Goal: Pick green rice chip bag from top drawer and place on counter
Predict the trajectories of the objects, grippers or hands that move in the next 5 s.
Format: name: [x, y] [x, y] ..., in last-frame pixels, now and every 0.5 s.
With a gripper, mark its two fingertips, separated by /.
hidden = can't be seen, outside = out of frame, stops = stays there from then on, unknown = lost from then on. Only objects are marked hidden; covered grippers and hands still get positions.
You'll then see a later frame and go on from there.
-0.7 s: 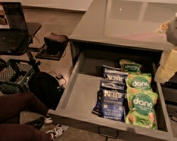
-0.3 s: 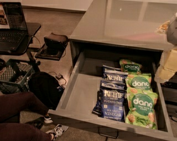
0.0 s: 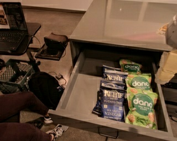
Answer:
robot gripper: [157, 33]/[157, 82] [163, 41]/[164, 87] [170, 48]/[171, 93] [173, 49]/[174, 94] outside outside [168, 64]/[175, 108] [157, 72]/[164, 114] [152, 79]/[160, 118] [150, 83]/[158, 119] [150, 86]/[157, 121]

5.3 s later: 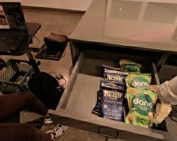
green rice chip bag: [141, 108] [141, 108] [141, 108] [141, 109] [141, 109] [143, 110] [144, 112] [145, 110] [145, 107] [149, 100] [156, 93]
robot gripper: [147, 87]/[155, 122] [141, 89]/[149, 122] [138, 89]/[145, 122] [138, 91]/[144, 122] [139, 92]/[142, 118] [141, 94]/[144, 117] [144, 96]/[145, 117] [145, 94]/[148, 111] [145, 93]/[148, 98] [151, 89]/[153, 93] [161, 84]/[162, 87]

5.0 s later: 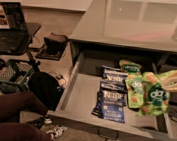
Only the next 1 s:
green rice chip bag: [156, 93] [160, 85] [162, 77]
robot gripper: [161, 84]/[162, 87] [167, 76]/[168, 79] [174, 67]/[175, 70]

